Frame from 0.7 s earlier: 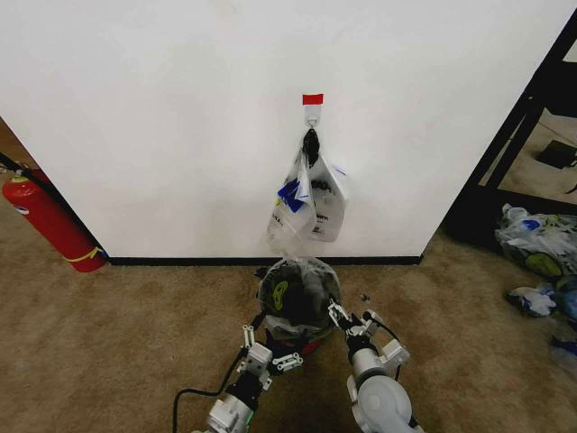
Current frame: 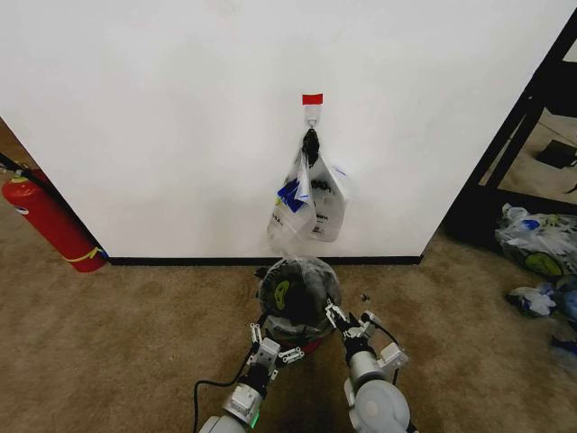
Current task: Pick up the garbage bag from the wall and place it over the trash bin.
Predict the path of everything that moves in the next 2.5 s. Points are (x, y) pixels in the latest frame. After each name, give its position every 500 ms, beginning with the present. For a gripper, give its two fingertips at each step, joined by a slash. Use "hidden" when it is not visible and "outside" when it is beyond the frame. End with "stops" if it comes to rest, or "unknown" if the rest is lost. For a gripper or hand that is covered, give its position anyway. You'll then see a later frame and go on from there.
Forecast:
robot's left gripper: (272, 311)/(303, 327) (270, 314)/(301, 330) (268, 314)/(299, 330) (261, 285)/(299, 302) (168, 220)/(210, 221) (154, 223)/(196, 221)
robot's right gripper: (349, 312)/(330, 295) (349, 304)/(331, 287) (354, 296)/(336, 278) (334, 276)/(315, 289) (418, 226)/(376, 232) (423, 244)/(383, 243)

